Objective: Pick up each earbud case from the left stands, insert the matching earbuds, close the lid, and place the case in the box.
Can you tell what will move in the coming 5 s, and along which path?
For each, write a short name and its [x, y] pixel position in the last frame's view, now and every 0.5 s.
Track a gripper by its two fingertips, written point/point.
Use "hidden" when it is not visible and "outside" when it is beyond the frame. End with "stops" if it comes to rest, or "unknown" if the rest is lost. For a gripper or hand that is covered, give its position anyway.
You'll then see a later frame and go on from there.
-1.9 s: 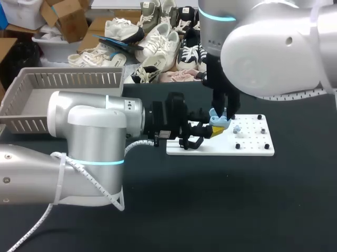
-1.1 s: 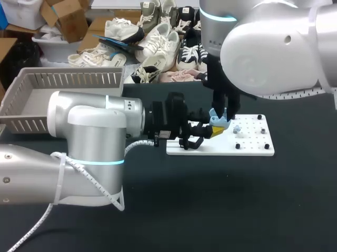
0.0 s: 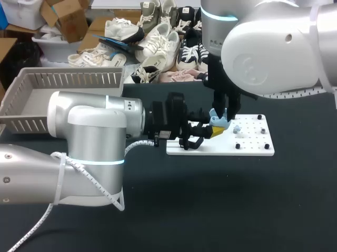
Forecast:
robot's right gripper: [224, 118]/[230, 120] [224, 119]/[229, 121] [224, 120]/[229, 122] [219, 119]/[231, 124] [229, 124]/[240, 128] [240, 117]/[257, 120] [255, 125]/[273, 127] [267, 129]/[285, 131] [267, 128]/[283, 131] [257, 126]/[271, 130] [245, 123]/[259, 127]

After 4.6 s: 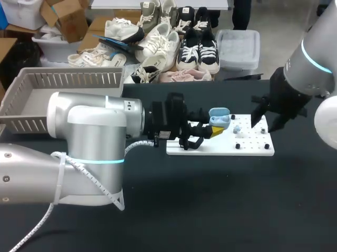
robot's right gripper: [254, 126]/[269, 130] [243, 123]/[256, 127] [238, 120]/[251, 124] [234, 124]/[247, 130] [231, 126]/[244, 132] [233, 128]/[244, 135] [233, 128]/[244, 134] [233, 129]/[242, 133] [233, 129]/[241, 133] [234, 130]/[241, 134] [235, 131]/[239, 133]

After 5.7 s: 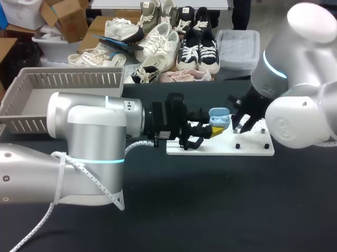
light blue earbud: [239, 128] [250, 130] [262, 134] hidden hidden hidden hidden hidden hidden hidden hidden
robot's right gripper: [237, 129]/[241, 131] [248, 132]/[252, 134] [261, 140]/[266, 140] [272, 152]/[277, 151] [275, 160]/[280, 158] [271, 154]/[275, 151] [261, 140]/[265, 137] [247, 133]/[251, 129] [232, 123]/[236, 119] [224, 119]/[227, 115] [223, 116]/[227, 112]

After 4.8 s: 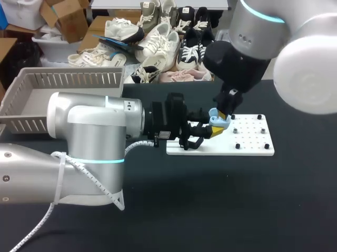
robot's right gripper: [223, 116]/[227, 113] [222, 116]/[226, 113] [220, 116]/[224, 113] [219, 117]/[222, 114] [218, 118]/[221, 115] stops

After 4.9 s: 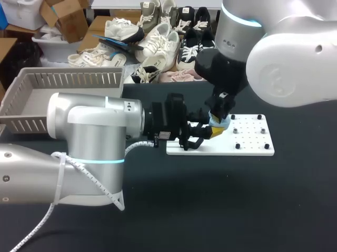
light blue earbud case: [220, 119] [220, 119] [220, 119] [220, 119] [220, 119] [220, 119] [220, 119] [220, 119] [220, 120] [220, 121] [205, 118]
robot's left gripper: [220, 121]/[222, 129] [220, 121]/[222, 130] [220, 121]/[222, 129] [220, 121]/[222, 129] [220, 121]/[222, 129] [220, 121]/[222, 129] [220, 121]/[222, 129] [220, 121]/[222, 129] [220, 121]/[222, 129] [220, 121]/[222, 130] [209, 117]/[211, 125]
robot's right gripper: [218, 120]/[221, 117] [218, 120]/[221, 117] [216, 121]/[221, 117] [216, 120]/[221, 116] [216, 120]/[222, 114] [220, 102]/[228, 96] [224, 97]/[233, 92] [222, 102]/[231, 98] [222, 106]/[231, 102] [224, 110]/[234, 106] [235, 109]/[247, 105]

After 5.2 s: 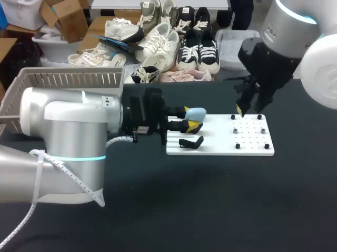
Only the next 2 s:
light blue earbud case: [195, 116] [160, 105] [139, 101] [118, 96] [101, 93]
robot's left gripper: [195, 115]/[198, 123] [160, 104]/[162, 112] [118, 89]/[121, 96] [97, 86]/[100, 92] [102, 93]/[104, 100]
robot's right gripper: [242, 114]/[255, 110] [252, 120]/[266, 118] [249, 127]/[263, 125] [236, 130]/[251, 129] [230, 132]/[245, 131]

